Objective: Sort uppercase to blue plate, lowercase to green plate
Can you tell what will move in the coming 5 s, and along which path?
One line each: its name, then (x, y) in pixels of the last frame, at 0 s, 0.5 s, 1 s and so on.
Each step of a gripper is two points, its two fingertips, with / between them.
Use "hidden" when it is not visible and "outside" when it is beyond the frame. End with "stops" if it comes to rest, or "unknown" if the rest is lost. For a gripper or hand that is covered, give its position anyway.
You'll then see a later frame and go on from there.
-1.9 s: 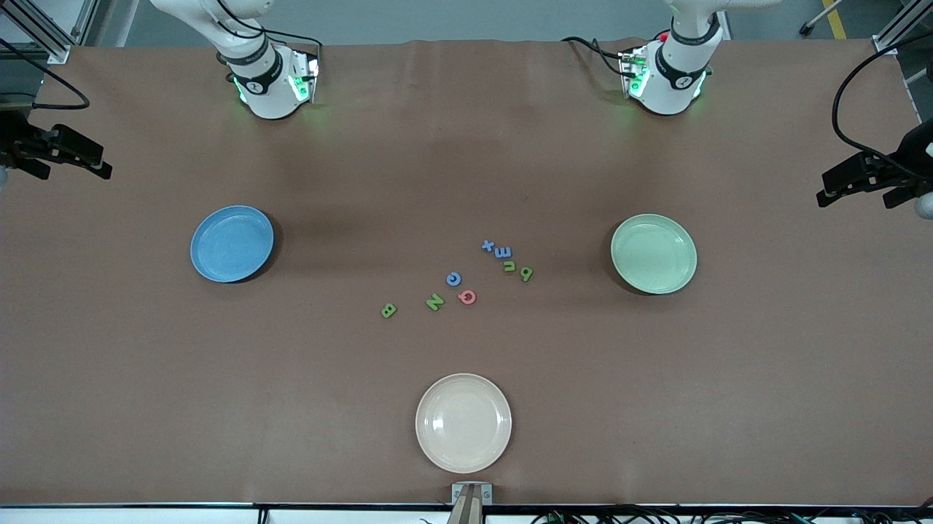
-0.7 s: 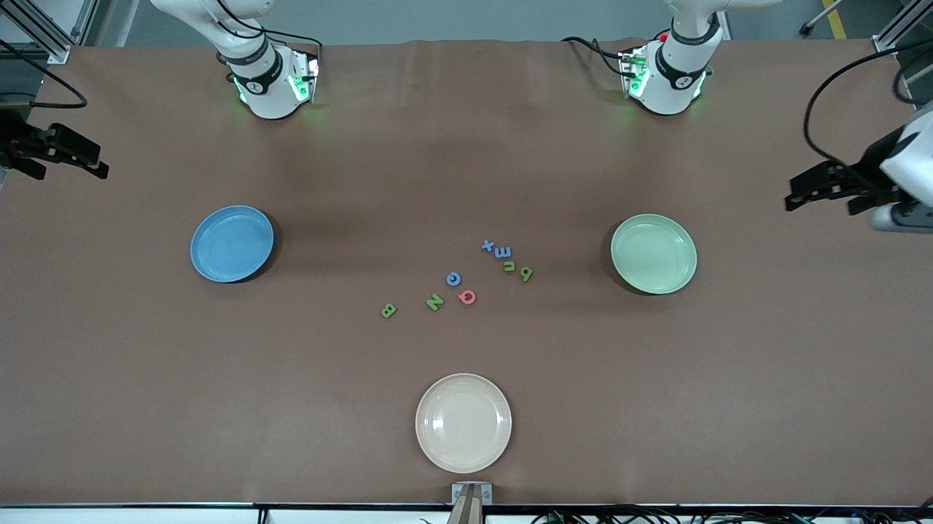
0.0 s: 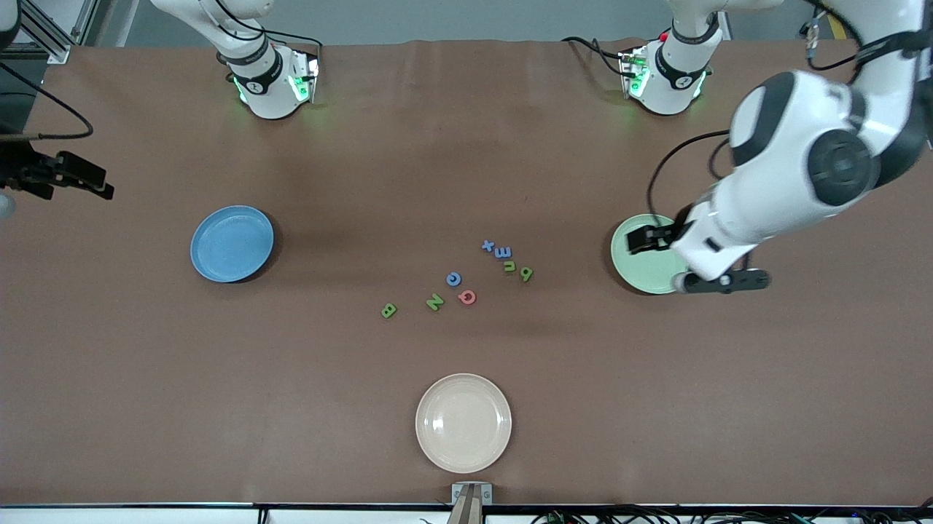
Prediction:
robot's left gripper: (631, 251)/(679, 248) (543, 270)/(583, 255) (517, 282)/(554, 266) (512, 284)/(546, 269) (515, 278)/(540, 267) (515, 278)/(536, 268) (516, 278)/(534, 270) (519, 277)/(529, 272) (529, 282)/(540, 276) (572, 261)/(584, 257) (616, 245)/(628, 242)
robot's right gripper: (56, 196)/(111, 196) (81, 240)/(130, 243) (197, 263)/(238, 282) (303, 284)/(333, 310) (345, 282)/(370, 309) (362, 290)/(384, 316) (373, 295)/(394, 319) (379, 299)/(396, 318) (381, 303)/(393, 316) (378, 306)/(385, 313) (331, 305)/(340, 311)

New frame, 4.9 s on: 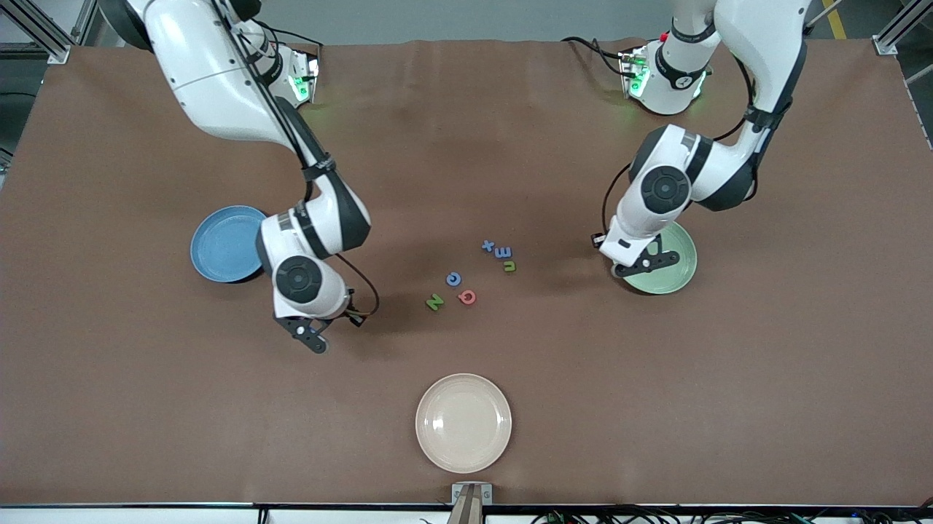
robot's left gripper: (609, 246)/(622, 243) (641, 243)/(653, 242) (654, 243)/(666, 243) (652, 244)/(669, 243) (619, 249)/(656, 246) (554, 258)/(589, 248) (509, 265)/(543, 254) (497, 269)/(529, 256) (495, 266)/(521, 257) (498, 272)/(520, 264) (500, 272)/(517, 265)
robot's right gripper: (339, 305)/(348, 312) (282, 283)/(292, 289) (239, 255)/(249, 260) (230, 249)/(240, 253) (221, 242)/(249, 254) (253, 244)/(287, 264) (323, 251)/(355, 272) (394, 264)/(422, 287) (414, 276)/(441, 301) (424, 287)/(448, 311) (425, 292)/(445, 311)

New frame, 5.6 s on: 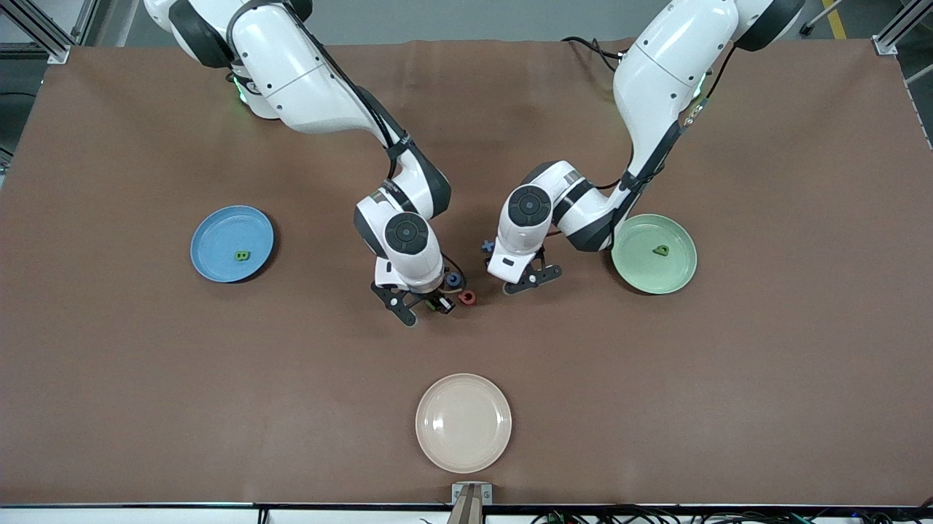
green letter N: (434, 303) hidden hidden hidden (227, 247) stops
robot's left gripper: (505, 269)/(515, 266) (527, 269)/(537, 264) (570, 255)/(581, 251) (621, 248)/(632, 246) (645, 245)/(657, 243) (641, 239)/(654, 237) (623, 244)/(657, 240) (571, 242)/(610, 234) (513, 240)/(549, 228) (494, 257)/(527, 239) (489, 265)/(519, 246)
robot's right gripper: (429, 297)/(439, 307) (391, 301)/(401, 310) (309, 297)/(323, 303) (240, 258)/(254, 263) (201, 242)/(216, 246) (193, 237)/(225, 244) (247, 237)/(284, 252) (339, 245)/(372, 266) (402, 253)/(431, 276) (418, 260)/(446, 283) (433, 265)/(461, 288)

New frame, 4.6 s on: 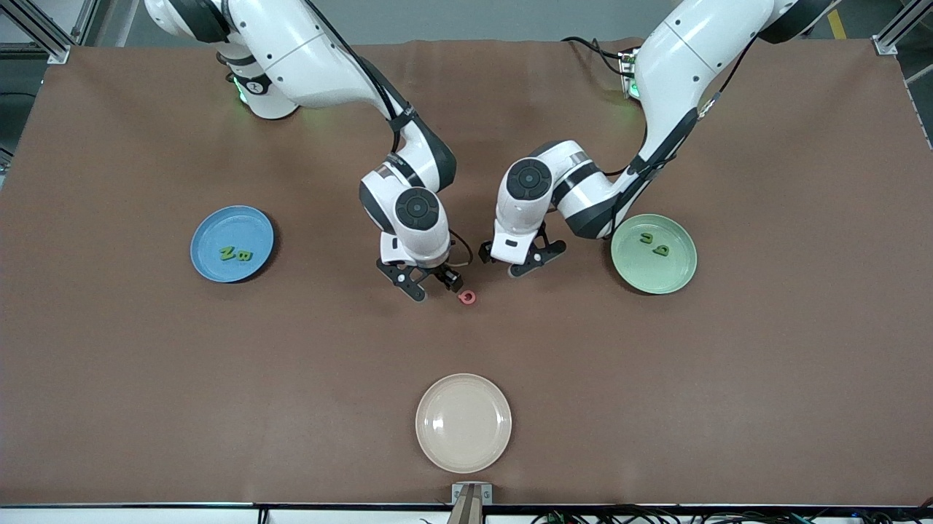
blue letter G: (453, 279) (453, 279) (453, 279) (453, 279) (453, 279) (453, 279) (449, 281) (427, 290) hidden hidden hidden
robot's left gripper: (492, 260)/(524, 242) (489, 266)/(519, 248) (491, 267)/(517, 249) (488, 264)/(512, 247) (491, 261)/(504, 253) (497, 263)/(510, 254) (526, 258)/(540, 250) (577, 245)/(593, 239) (630, 247)/(646, 243) (631, 256)/(647, 253) (632, 258)/(649, 256)
robot's right gripper: (422, 262)/(450, 285) (434, 267)/(462, 289) (436, 267)/(464, 288) (439, 265)/(465, 286) (438, 266)/(464, 286) (446, 273)/(459, 283) (444, 275)/(457, 284) (406, 280)/(419, 289) (325, 271)/(341, 277) (276, 232)/(292, 237) (228, 220)/(244, 223)

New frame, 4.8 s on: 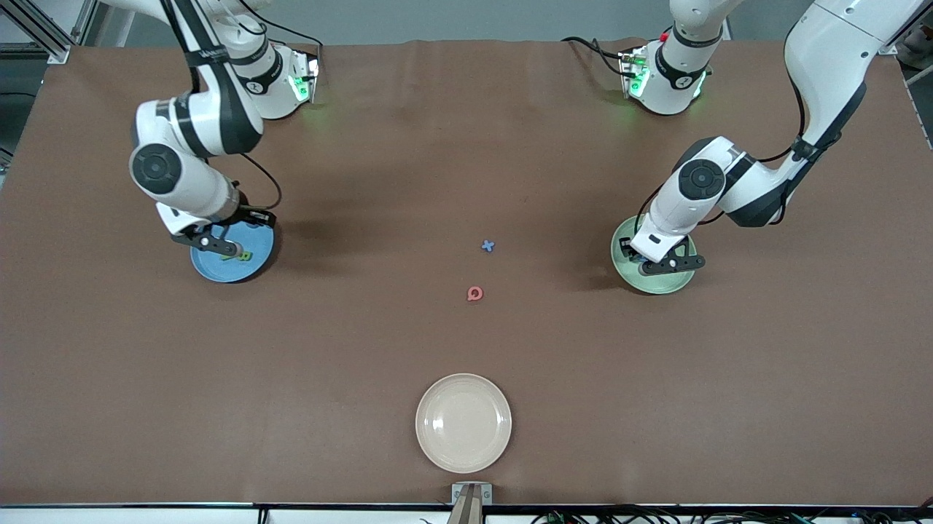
blue letter G: hidden (229, 226) (235, 235) (239, 242) hidden (239, 242) stops
robot's left gripper: (632, 257)/(648, 255) (631, 259)/(651, 257) (619, 262)/(655, 259) (555, 246)/(593, 239) (498, 242)/(535, 232) (466, 236)/(500, 230) (477, 245)/(500, 240) (480, 247)/(496, 244) (482, 249)/(495, 247) (486, 250)/(498, 248) (505, 249)/(517, 246)
robot's right gripper: (247, 219)/(264, 223) (212, 224)/(228, 227) (205, 224)/(233, 229) (202, 224)/(239, 231) (263, 234)/(299, 246) (348, 252)/(381, 269) (414, 274)/(447, 290) (436, 272)/(470, 286) (439, 276)/(473, 290) stops

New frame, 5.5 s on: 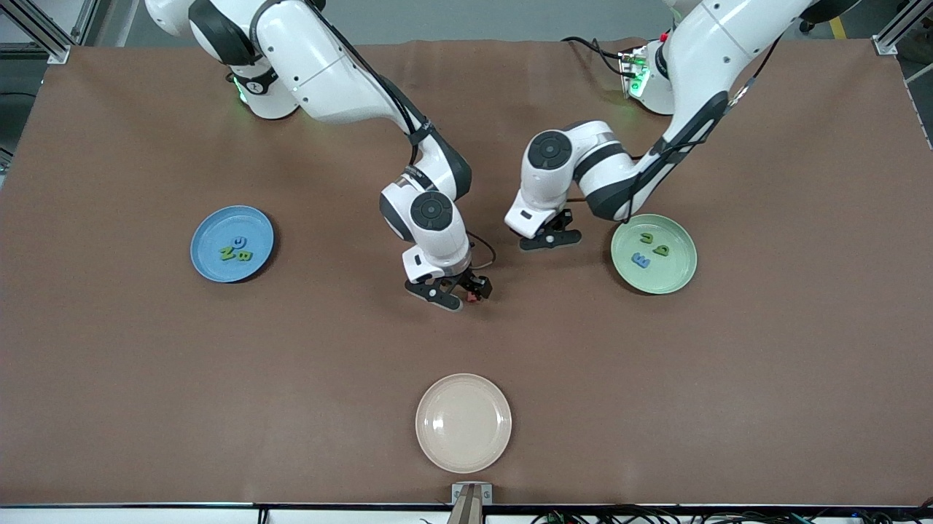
robot's left gripper: (530, 238)/(542, 236) (572, 232)/(586, 231) (627, 233)/(640, 231) (634, 231)/(647, 230) (628, 235)/(642, 234) (625, 238)/(645, 236) (620, 243)/(658, 241) (623, 250)/(661, 246) (627, 261)/(665, 256) (647, 255)/(686, 255) (713, 252)/(757, 251)
robot's right gripper: (447, 283)/(479, 296) (451, 287)/(483, 300) (453, 287)/(483, 299) (455, 288)/(482, 298) (465, 292)/(481, 297) (466, 292)/(480, 297) (462, 290)/(477, 296) (435, 288)/(449, 292) (397, 286)/(411, 289) (354, 287)/(369, 288) (274, 294)/(291, 291)

